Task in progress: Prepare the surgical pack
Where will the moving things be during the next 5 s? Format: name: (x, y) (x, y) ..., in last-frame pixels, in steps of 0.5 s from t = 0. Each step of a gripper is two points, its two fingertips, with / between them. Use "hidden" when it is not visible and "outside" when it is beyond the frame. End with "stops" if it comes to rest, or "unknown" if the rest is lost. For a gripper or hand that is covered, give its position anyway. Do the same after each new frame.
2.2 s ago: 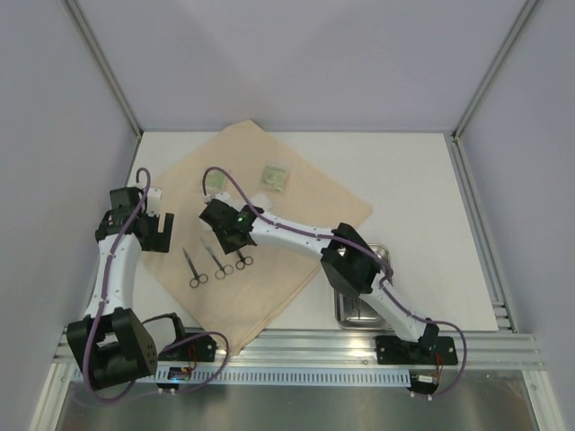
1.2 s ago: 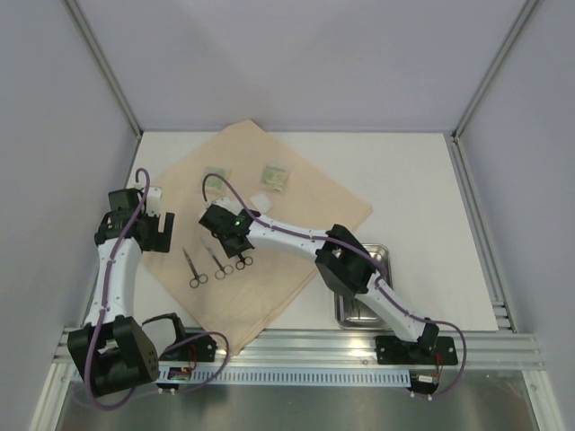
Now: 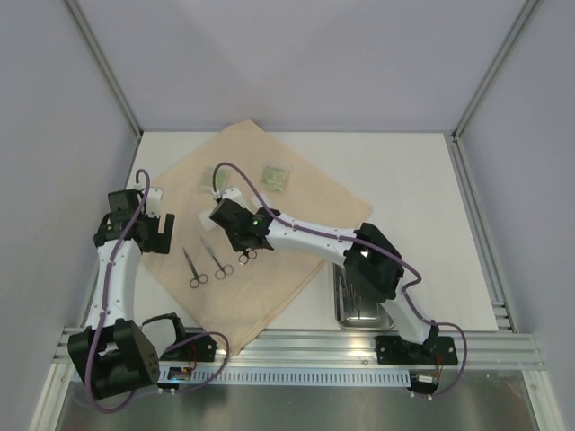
small dark ring-handled scissors: (243, 244) (317, 274) (366, 296) (370, 301) stops
robot's left gripper: (132, 243)/(164, 247) (140, 247)/(170, 254) (141, 243)/(171, 250) (141, 244)/(171, 251) (141, 243)/(170, 250) (131, 250)/(161, 257) (115, 260)/(147, 265) (129, 261)/(155, 265) (141, 253)/(164, 255) stops
robot's right gripper: (241, 241)/(242, 240) (310, 243)/(311, 243) (369, 290)/(370, 290) (371, 298)/(372, 298) (366, 293)/(374, 293) (301, 237)/(316, 235) (225, 238)/(233, 234) (218, 256)/(225, 252) (214, 261)/(220, 256) stops

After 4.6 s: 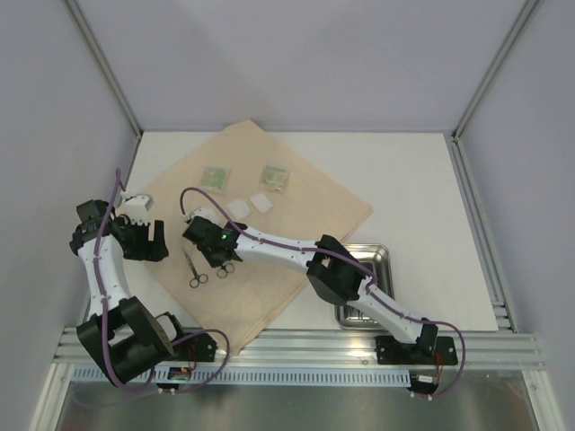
long silver scissors: (217, 257) (217, 259) (217, 261) (217, 261) (218, 261) (219, 262) (222, 264) (222, 264) (222, 264) (225, 265) (236, 270)
robot's right gripper: (219, 258)/(220, 257) (215, 253)/(215, 253) (206, 245)/(207, 244) (215, 261)/(220, 258) (218, 260)/(219, 259) (223, 260)/(223, 260) (224, 254)/(224, 254) (221, 258)/(223, 256) (219, 261)/(223, 258) (222, 264)/(227, 261) (233, 267)/(234, 266)

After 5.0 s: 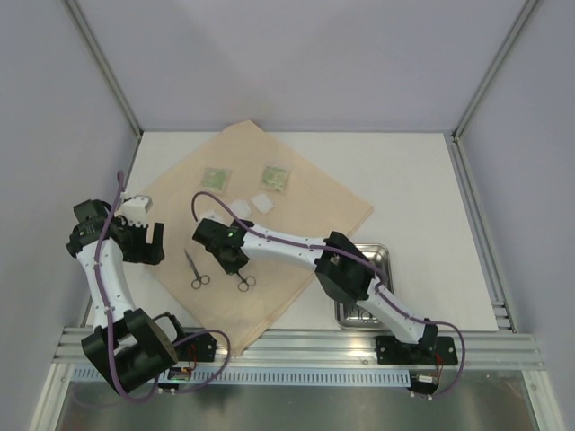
long silver scissors: (237, 270) (244, 268) (246, 271) (246, 271) (246, 271) (247, 271) (246, 269) (261, 266) (329, 268) (367, 294) (366, 294)
robot's right gripper: (236, 269)/(238, 267) (244, 265)/(245, 265) (246, 265)/(246, 265) (231, 261)/(237, 257) (243, 273)/(251, 268) (248, 270)/(248, 269) (247, 268)/(247, 268) (244, 259)/(244, 258) (325, 260)/(325, 260) (369, 292)/(370, 292) (369, 296)/(373, 296)

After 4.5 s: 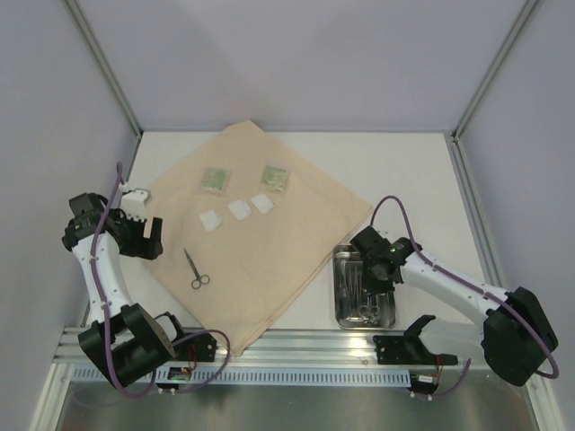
pointed steel scissors: (196, 269) (196, 269) (196, 269) (196, 269) (196, 269) (196, 269) (194, 270) (190, 266) (189, 252) (188, 238) (188, 237)
robot's left gripper: (135, 245)/(162, 251) (135, 244)/(162, 251) (128, 250)/(156, 256) (146, 244)/(165, 247) (161, 228)/(187, 222) (181, 265)/(197, 260) (186, 265)/(194, 262) (189, 264)/(189, 264) (190, 251)/(190, 251) (186, 227)/(186, 227) (186, 226)/(186, 226)
robot's right gripper: (369, 293)/(370, 293) (368, 296)/(374, 296) (323, 244)/(340, 243) (259, 246)/(273, 241) (290, 264)/(301, 261) (291, 267)/(302, 264) (292, 265)/(303, 262) (292, 265)/(303, 262) (286, 262)/(296, 259) (211, 247)/(233, 236) (193, 244)/(206, 237)

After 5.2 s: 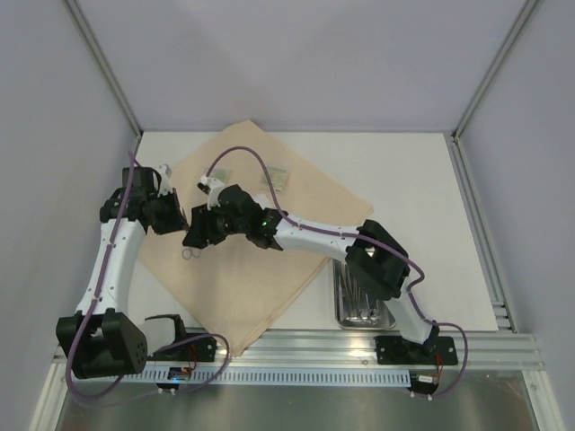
pointed steel scissors: (189, 237) (189, 237) (191, 238) (224, 240) (320, 262) (365, 293) (370, 296) stops
robot's left gripper: (187, 227)/(187, 227) (188, 227)/(188, 227) (189, 229)/(189, 229) (172, 230)/(201, 223) (172, 229)/(201, 230) (180, 233)/(207, 235) (186, 230)/(211, 233) (188, 230)/(213, 233) (190, 230)/(214, 233) (173, 230)/(201, 234) (171, 208)/(191, 210)
robot's right gripper: (185, 242)/(196, 236) (191, 239)/(191, 239) (188, 239)/(189, 239) (208, 244)/(208, 244) (322, 267)/(322, 267) (363, 296)/(363, 296) (376, 299)/(376, 299) (370, 299)/(371, 299) (372, 298)/(373, 298) (372, 245)/(377, 247) (350, 212)/(359, 214)

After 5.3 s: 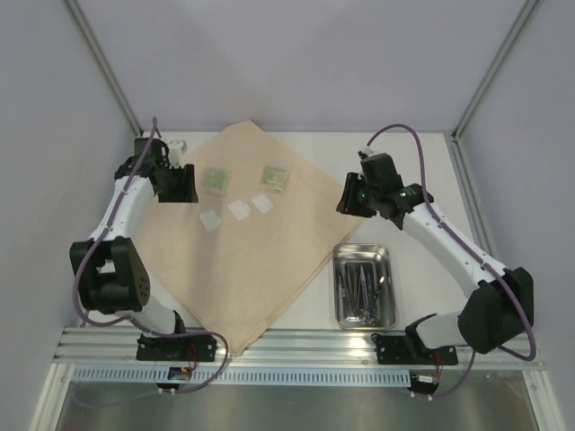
white gauze square: (210, 219) (210, 219) (210, 219) (212, 218) (218, 216) (225, 214) (234, 212) (238, 211) stops
robot's left gripper: (182, 200)/(198, 200) (192, 212)/(207, 211) (197, 215)/(209, 214) (201, 216)/(208, 215) (206, 216)/(206, 216) (217, 206)/(217, 206) (231, 203)/(231, 203) (231, 207)/(235, 206) (225, 207)/(236, 205) (235, 206)/(240, 205) (239, 204)/(239, 204)

